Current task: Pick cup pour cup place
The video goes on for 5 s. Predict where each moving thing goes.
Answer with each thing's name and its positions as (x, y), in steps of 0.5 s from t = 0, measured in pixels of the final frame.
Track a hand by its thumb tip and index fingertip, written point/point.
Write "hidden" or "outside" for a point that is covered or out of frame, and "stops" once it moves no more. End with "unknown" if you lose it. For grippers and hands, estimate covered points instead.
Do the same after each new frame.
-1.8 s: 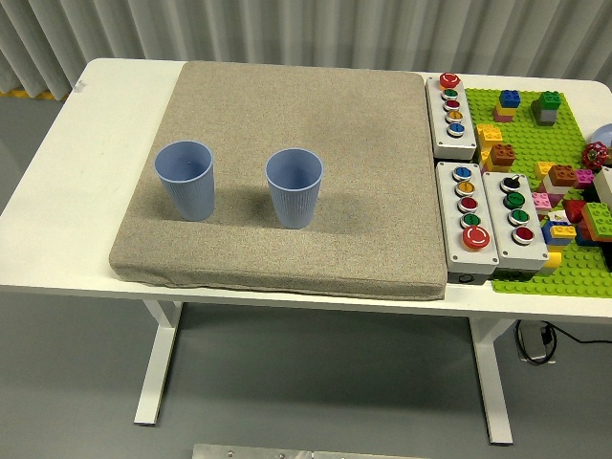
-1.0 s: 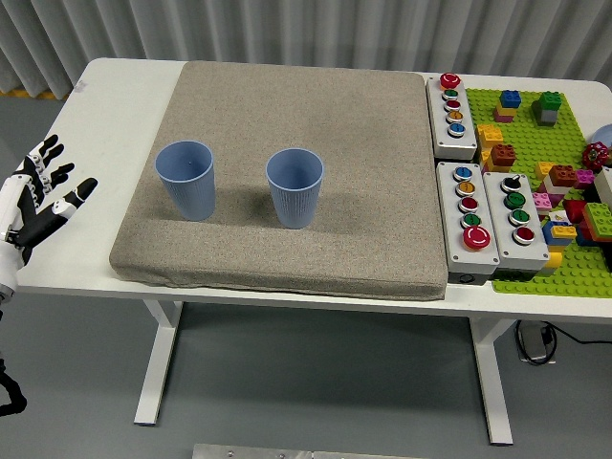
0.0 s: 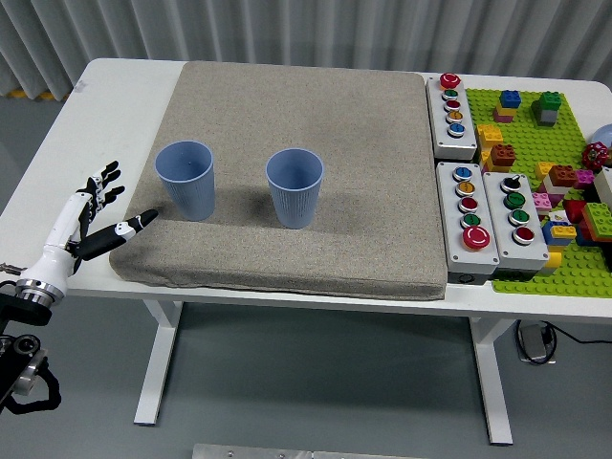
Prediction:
white and black robot hand: (155, 212)/(116, 164) (178, 212)/(141, 162) (185, 207)/(148, 156) (192, 202)/(156, 151) (200, 195)/(164, 144) (204, 192)/(169, 140) (209, 193)/(175, 142) (210, 191)/(178, 146) (212, 190)/(181, 152) (215, 191)/(184, 156) (216, 188)/(187, 157)

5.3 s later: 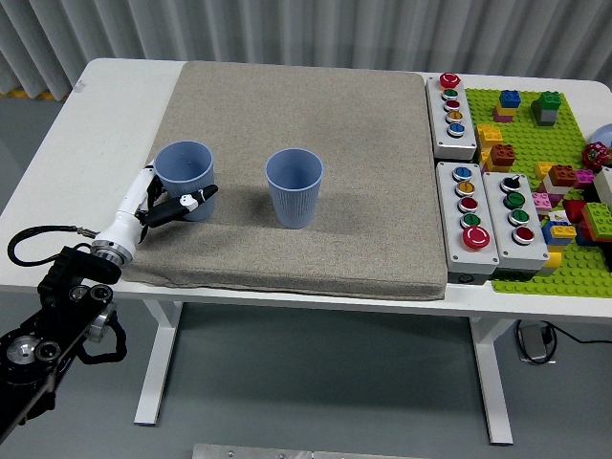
blue ribbed plastic cup: (186, 179) (187, 182) (185, 183) (171, 128) (205, 110) (224, 121) (235, 126) (238, 127) (239, 135) (238, 136) (241, 130)
white and black robot hand: (216, 188)/(188, 158) (218, 189)/(190, 160) (215, 185)/(185, 159) (206, 140)/(172, 102) (234, 138)/(211, 87) (250, 154)/(238, 99) (258, 162)/(253, 106) (260, 164)/(258, 108) (256, 171)/(261, 116) (255, 172)/(261, 117) (258, 167)/(264, 111)

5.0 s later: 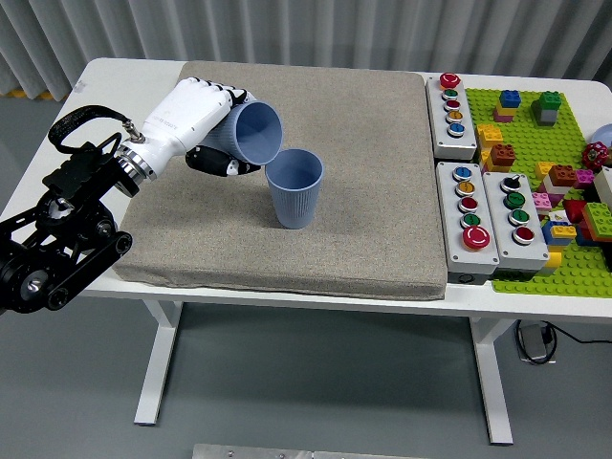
blue ribbed plastic cup: (241, 130) (248, 129) (251, 127) (251, 127) (251, 124) (247, 124) (244, 124) (245, 125) (246, 127) (249, 125) (253, 122)
white and black robot hand: (258, 167)/(264, 111) (265, 166)/(271, 110) (269, 165)/(274, 108) (268, 164)/(275, 108) (267, 159)/(277, 105) (262, 159)/(273, 106) (259, 159)/(271, 107) (259, 159)/(271, 108) (260, 161)/(273, 110) (262, 159)/(276, 108) (267, 156)/(281, 106)

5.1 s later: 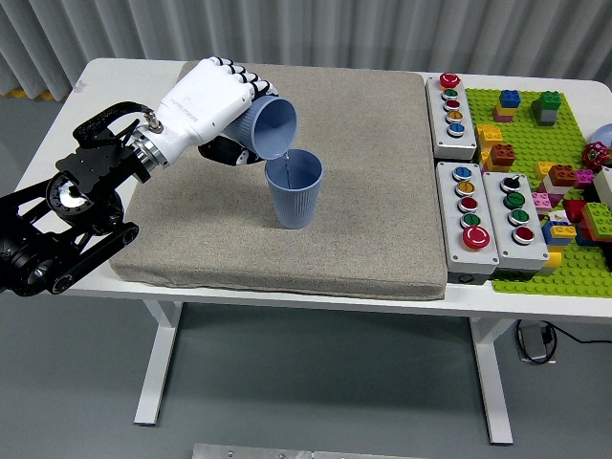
blue ribbed plastic cup: (254, 121) (259, 125) (261, 125) (261, 125) (260, 121) (262, 124) (264, 127) (265, 128) (259, 114) (214, 54) (143, 63)
white and black robot hand: (268, 156)/(282, 105) (271, 159)/(287, 109) (271, 158)/(289, 109) (270, 157)/(290, 110) (268, 153)/(289, 106) (270, 155)/(291, 110) (271, 158)/(293, 113) (271, 159)/(294, 114) (269, 147)/(287, 97) (241, 89)/(229, 26) (182, 72)/(142, 34)

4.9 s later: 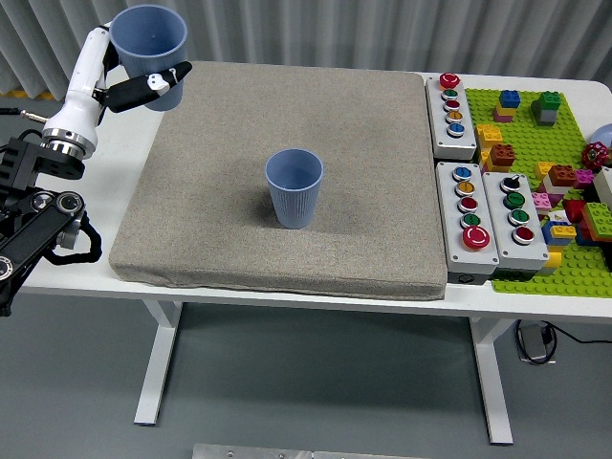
blue ribbed plastic cup: (151, 54) (112, 99) (140, 143) (151, 170) (164, 179) (165, 178) (168, 179) (171, 179) stops
white and black robot hand: (189, 65)/(151, 24) (152, 102)/(104, 73) (176, 143)/(134, 120) (185, 168)/(147, 149) (197, 178)/(163, 159) (198, 178)/(164, 158) (201, 178)/(167, 157) (205, 180)/(170, 157) (209, 184)/(170, 151) (209, 190)/(158, 147) (187, 201)/(131, 155)

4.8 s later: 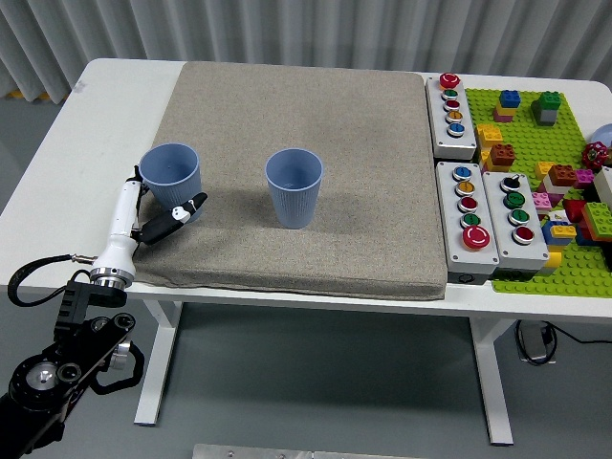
white and black robot hand: (205, 196)/(146, 154) (162, 208)/(109, 158) (76, 109)/(47, 72) (17, 54)/(6, 24) (7, 59)/(0, 29) outside outside outside outside outside outside

